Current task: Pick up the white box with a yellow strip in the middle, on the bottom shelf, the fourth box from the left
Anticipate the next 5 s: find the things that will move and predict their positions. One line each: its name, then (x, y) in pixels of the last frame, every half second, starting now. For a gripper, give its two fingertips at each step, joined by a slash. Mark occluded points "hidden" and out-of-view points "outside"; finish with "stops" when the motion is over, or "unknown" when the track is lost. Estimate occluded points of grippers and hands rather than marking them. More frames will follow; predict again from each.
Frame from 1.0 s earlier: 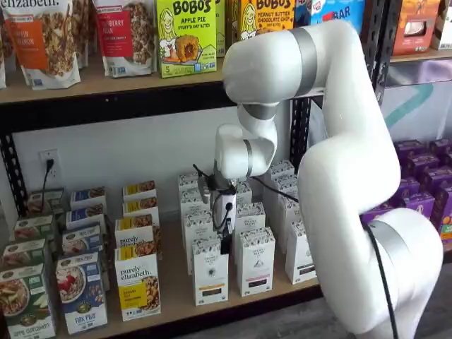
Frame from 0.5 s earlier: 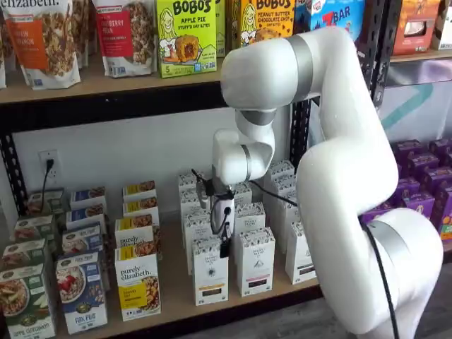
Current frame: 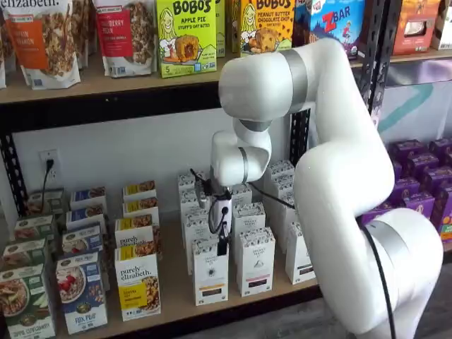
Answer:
white box with yellow strip: (210, 271) (210, 271) (210, 271) (210, 271) (210, 271) (210, 271) (211, 272) (212, 273) (214, 278) (218, 281) (224, 284)
gripper: (221, 252)/(215, 231) (221, 253)/(214, 233) (221, 254)/(214, 235) (221, 258)/(215, 239) (220, 260)/(214, 241) (218, 261)/(213, 246) (214, 262)/(210, 249) (215, 262)/(211, 251) (217, 266)/(213, 255) (222, 274)/(218, 262) (230, 279)/(225, 266)

